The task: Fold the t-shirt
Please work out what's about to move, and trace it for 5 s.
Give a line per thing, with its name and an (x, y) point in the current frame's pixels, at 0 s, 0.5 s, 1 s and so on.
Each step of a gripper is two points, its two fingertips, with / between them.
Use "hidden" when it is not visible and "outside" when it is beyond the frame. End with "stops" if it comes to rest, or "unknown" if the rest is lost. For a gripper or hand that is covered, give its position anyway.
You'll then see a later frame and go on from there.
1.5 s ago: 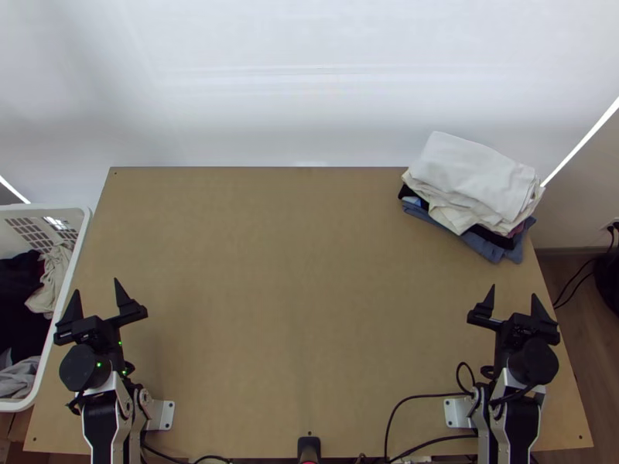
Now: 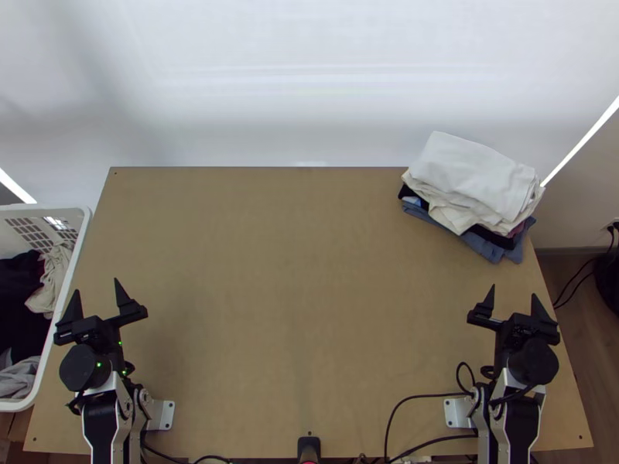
cream t-shirt: (50, 280) (50, 280) (50, 280) (50, 280) (50, 280) (50, 280) (50, 282) (32, 269) (61, 220) (125, 184) (244, 254)
robot's left gripper: (99, 282)/(99, 282) (68, 297)/(68, 297) outside (2, 291)/(2, 291) (24, 295)/(24, 295) (36, 299)/(36, 299) (27, 289)/(27, 289) outside outside (100, 108)/(158, 112) (278, 226)/(317, 246)

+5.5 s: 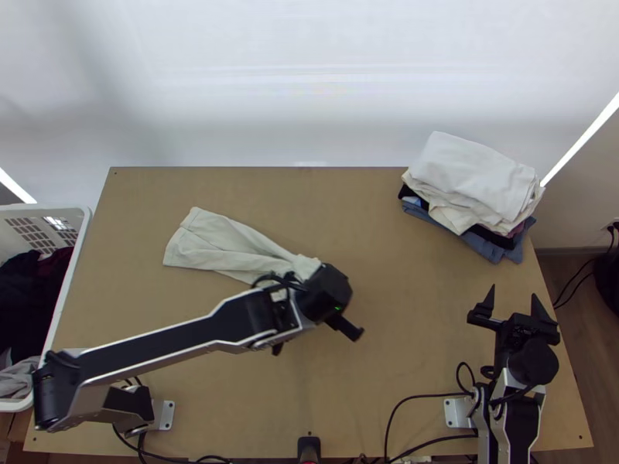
cream t-shirt: (247, 256) (247, 256) (249, 257) (259, 262) (263, 264) stops
robot's left gripper: (344, 290)/(350, 295) (271, 288)/(304, 312) (313, 300)/(319, 305) (367, 282)/(367, 282) (296, 210)/(296, 210) (216, 214)/(216, 214) (166, 231)/(166, 231) (154, 224)/(154, 224) (147, 228)/(147, 228) (138, 225)/(138, 225) (135, 225)/(135, 225)
robot's right gripper: (514, 288)/(514, 288) (514, 288)/(514, 288) (514, 288)/(514, 288) (514, 288)/(514, 288) (514, 288)/(514, 288) (514, 288)/(514, 288) (502, 285)/(502, 285) (478, 282)/(478, 282) (452, 271)/(452, 271) (384, 314)/(384, 314) (351, 316)/(351, 316)

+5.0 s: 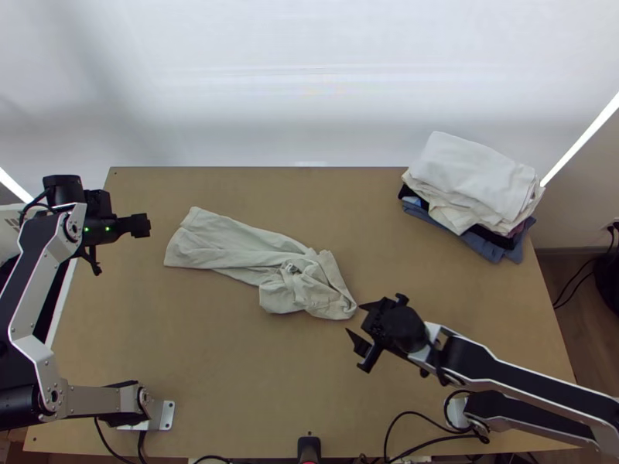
cream t-shirt: (263, 264) (263, 264) (263, 264) (263, 263) (263, 263) (263, 263) (263, 263) (263, 263) (263, 263) (266, 250) (279, 189)
robot's left gripper: (135, 225)/(135, 225) (135, 225)/(135, 225) (135, 225)/(135, 225) (135, 225)/(135, 225) (163, 246)/(163, 246) (175, 221)/(175, 221) (184, 226)/(184, 226) (183, 227)/(183, 227) (180, 228)/(180, 228) (180, 222)/(180, 222) (132, 125)/(132, 125)
robot's right gripper: (351, 316)/(351, 316) (346, 307)/(346, 307) (342, 304)/(342, 304) (346, 300)/(346, 300) (345, 300)/(345, 300) (344, 298)/(344, 298) (344, 298)/(344, 298) (345, 297)/(345, 297) (345, 297)/(345, 297) (356, 281)/(356, 281) (409, 170)/(409, 170)

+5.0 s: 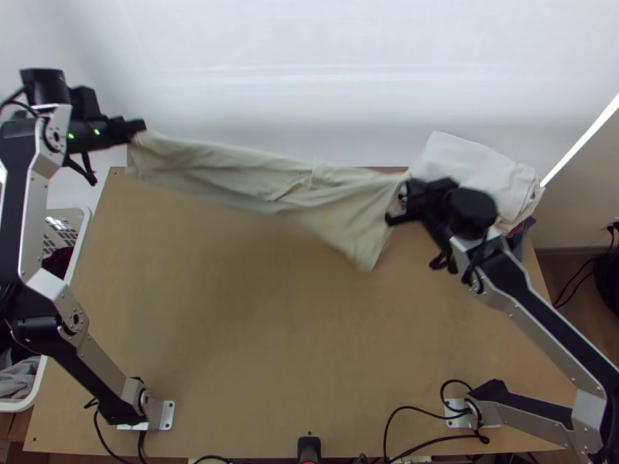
cream t-shirt: (279, 189) (277, 200) (285, 241) stops
robot's left gripper: (132, 125)/(132, 125) (145, 173)/(145, 173) (177, 260)/(177, 260) (185, 268)/(185, 268) (174, 270)/(174, 270) (177, 274)/(177, 274) (182, 289)/(182, 289) (185, 290)/(185, 290) (186, 277)/(186, 277) (164, 227)/(192, 221) (184, 204)/(184, 204)
robot's right gripper: (409, 170)/(409, 170) (412, 177)/(412, 177) (400, 204)/(400, 204) (393, 212)/(393, 212) (391, 217)/(391, 217) (391, 217)/(391, 217) (392, 217)/(392, 217) (392, 217)/(392, 217) (393, 220)/(393, 220) (393, 224)/(393, 224) (388, 230)/(388, 230)

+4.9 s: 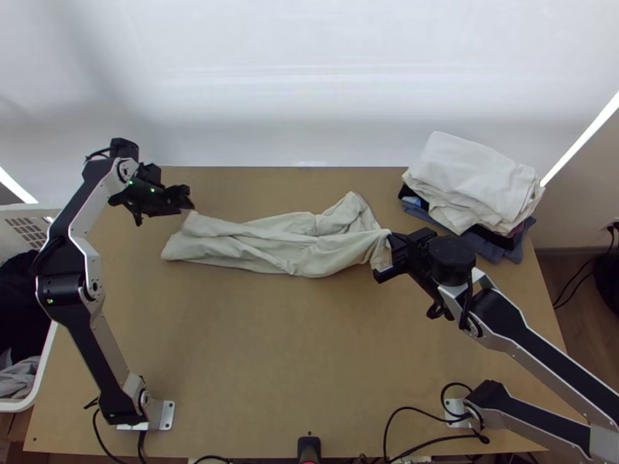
cream t-shirt: (287, 243) (287, 243) (287, 243) (287, 243) (287, 243) (287, 243) (289, 224) (294, 177) (299, 129) (301, 180) (303, 254)
robot's left gripper: (186, 208)/(186, 208) (163, 216)/(163, 216) (181, 238)/(181, 238) (175, 234)/(175, 234) (182, 230)/(182, 230) (188, 225)/(188, 225) (186, 223)/(186, 223) (113, 144)/(151, 140) (33, 60)/(83, 49) outside outside/(26, 149)
robot's right gripper: (388, 230)/(388, 230) (388, 229)/(388, 229) (387, 228)/(387, 228) (387, 229)/(387, 229) (386, 229)/(386, 229) (386, 229)/(386, 229) (391, 226)/(391, 226) (420, 173)/(420, 173) (500, 26)/(500, 26) outside outside

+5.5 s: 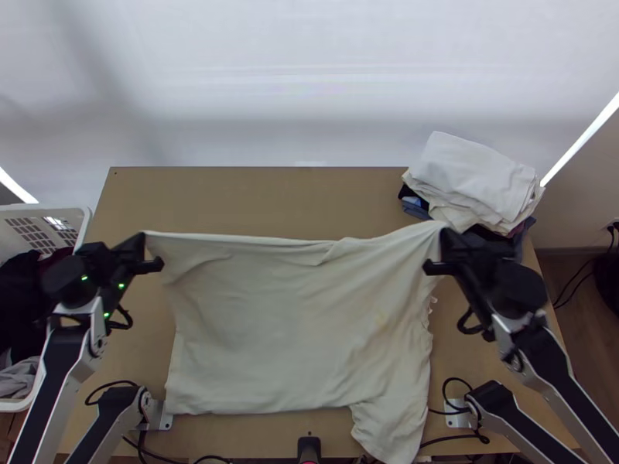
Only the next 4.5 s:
cream t-shirt: (305, 329) (302, 315) (296, 290) (296, 284) stops
robot's left gripper: (126, 233)/(163, 230) (154, 214)/(159, 213) (150, 199)/(179, 190) (163, 180)/(163, 180) (132, 161)/(132, 161) (143, 212)/(143, 212) (139, 215)/(139, 215) (139, 221)/(139, 221) (152, 287)/(152, 287) (159, 344)/(159, 344)
robot's right gripper: (441, 223)/(441, 223) (416, 207)/(416, 207) (409, 193)/(409, 193) (406, 172)/(406, 172) (440, 172)/(440, 172) (425, 285)/(425, 285) (427, 331)/(427, 331) (419, 332)/(419, 332) (411, 332)/(411, 332) (410, 331)/(410, 331)

